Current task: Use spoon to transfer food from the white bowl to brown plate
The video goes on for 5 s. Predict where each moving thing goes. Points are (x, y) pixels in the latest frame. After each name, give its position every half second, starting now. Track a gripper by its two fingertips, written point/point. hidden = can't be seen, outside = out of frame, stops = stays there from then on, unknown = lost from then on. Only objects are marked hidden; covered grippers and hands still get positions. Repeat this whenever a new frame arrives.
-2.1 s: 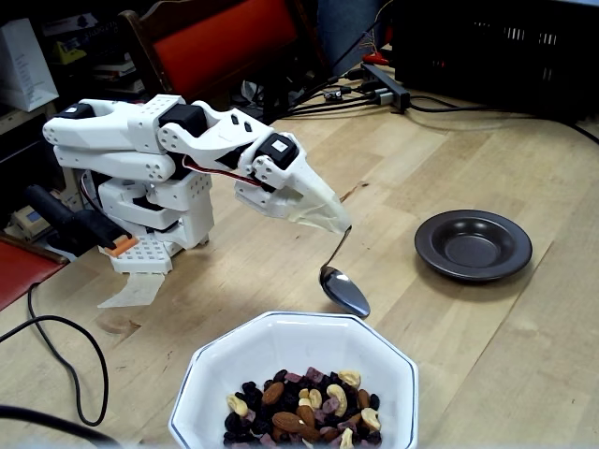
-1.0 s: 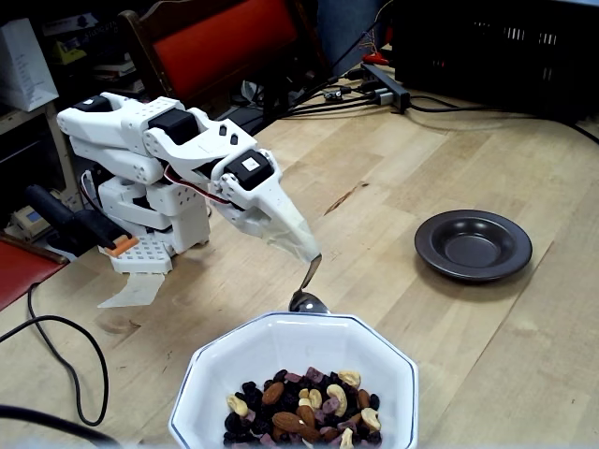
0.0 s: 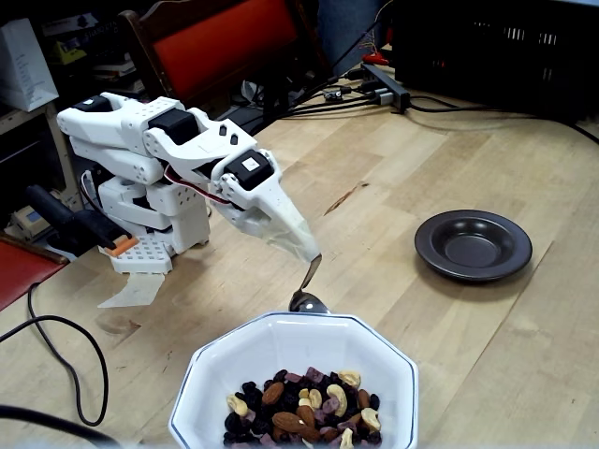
bent metal spoon: (309, 300) (309, 300) (309, 300) (309, 300) (309, 300) (309, 300) (309, 300) (316, 283) (327, 236) (328, 227) (328, 227)
gripper: (314, 261)/(314, 261) (314, 261)/(314, 261) (314, 261)/(314, 261) (314, 261)/(314, 261) (314, 261)/(314, 261) (314, 261)/(314, 261) (314, 261)/(314, 261) (316, 222)/(316, 222) (308, 157)/(308, 157) (307, 151)/(307, 151) (307, 151)/(307, 151)

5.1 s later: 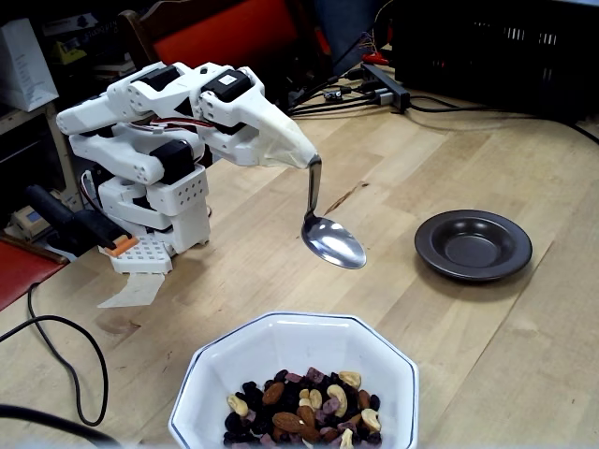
bent metal spoon: (328, 227) (305, 242) (278, 268) (251, 294) (235, 334) (221, 363) (217, 370) (229, 382) (243, 397) (265, 397) (298, 384)
gripper: (307, 151)/(307, 151) (286, 164)/(286, 164) (234, 249)/(234, 249) (205, 226)/(205, 226) (210, 255)/(210, 255) (216, 295)/(216, 295) (218, 304)/(218, 304) (270, 299)/(270, 299) (283, 331)/(283, 331) (293, 334)/(293, 334) (342, 305)/(342, 305)

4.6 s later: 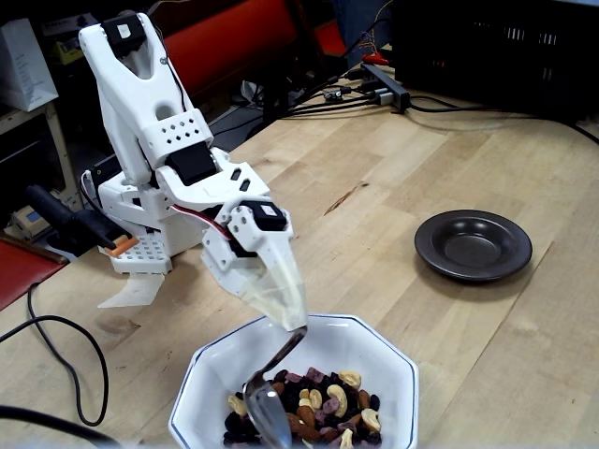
bent metal spoon: (271, 395) (305, 382) (262, 397) (258, 402) (254, 407) (261, 406) (289, 395) (324, 387) (340, 382) (349, 378) (358, 375)
white octagonal bowl: (294, 397) (294, 397) (294, 397) (294, 397) (294, 397) (294, 397) (294, 397) (301, 394) (312, 389) stops
small portion of nuts and dried fruit: (307, 417) (307, 417) (307, 417) (307, 417) (307, 417) (310, 416) (324, 408) (348, 398) (360, 393) (365, 390) (370, 387)
dark round dried berry: (373, 401) (373, 401) (373, 401) (373, 401) (373, 401) (376, 399) (387, 389) (399, 373) (409, 366) (467, 389) (525, 413)
gripper: (307, 327)/(307, 327) (343, 305)/(343, 305) (294, 334)/(294, 334) (282, 339)/(282, 339) (282, 361)/(282, 361) (308, 350)/(308, 350) (336, 332)/(336, 332) (351, 320)/(351, 320) (356, 315)/(356, 315) (375, 292)/(375, 292) (376, 291)/(376, 291)

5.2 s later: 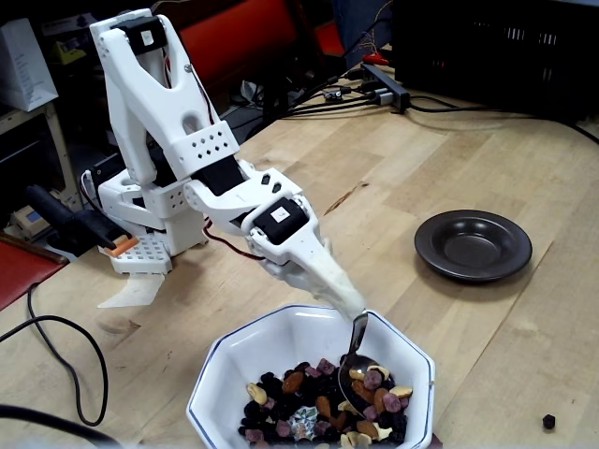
bent metal spoon: (361, 373) (345, 355) (352, 338) (363, 320) (382, 286) (407, 265) (451, 215) (473, 165) (463, 170) (448, 189) (432, 208)
small portion of nuts and dried fruit: (373, 386) (358, 373) (367, 361) (379, 343) (400, 307) (427, 285) (474, 231) (494, 176) (482, 181) (464, 200) (446, 219)
dark raisin: hidden (335, 375) (344, 362) (355, 345) (375, 312) (403, 291) (452, 239) (479, 184) (470, 189) (455, 208) (439, 226)
gripper: (373, 305)/(373, 305) (341, 294)/(341, 294) (338, 267)/(338, 267) (339, 246)/(339, 246) (336, 210)/(336, 210) (373, 188)/(373, 188) (424, 143)/(424, 143) (448, 101)/(448, 101) (449, 80)/(449, 80) (436, 124)/(436, 124) (424, 152)/(424, 152)

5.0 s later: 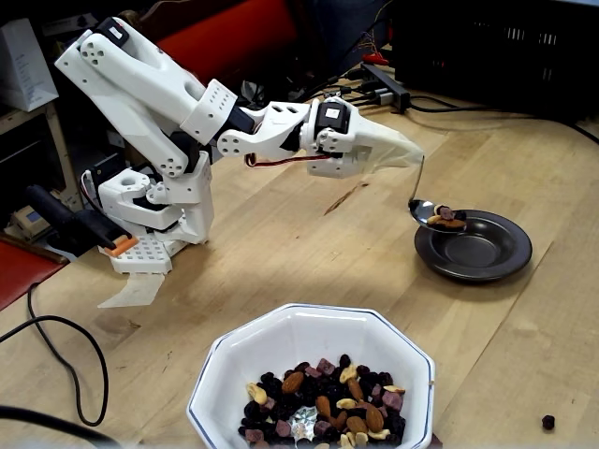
bent metal spoon: (432, 208) (430, 215) (429, 222) (429, 226) (429, 230) (430, 231) (437, 228) (427, 227) (395, 212) (363, 217) (353, 239)
small portion of nuts and dried fruit: (446, 219) (446, 226) (448, 235) (464, 247) (476, 250) stops
dark raisin: (439, 226) (437, 234) (440, 239) (443, 257) (427, 301) (424, 316) stops
gripper: (424, 152)/(424, 152) (421, 157)/(421, 157) (421, 159)/(421, 159) (420, 161)/(420, 161) (419, 174)/(419, 174) (419, 175)/(419, 175) (425, 170)/(425, 170) (434, 164)/(434, 164) (369, 141)/(369, 141) (340, 140)/(340, 140) (328, 170)/(328, 170)

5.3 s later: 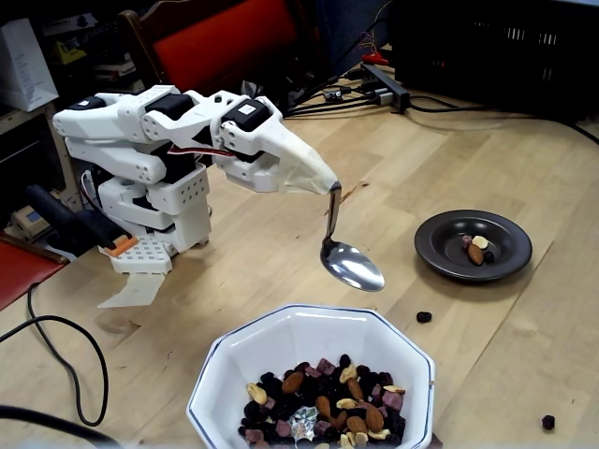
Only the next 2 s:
bent metal spoon: (347, 253) (363, 244) (371, 248) (375, 243) (375, 243)
gripper: (324, 180)/(324, 180) (323, 148)/(323, 148) (345, 178)/(345, 178) stops

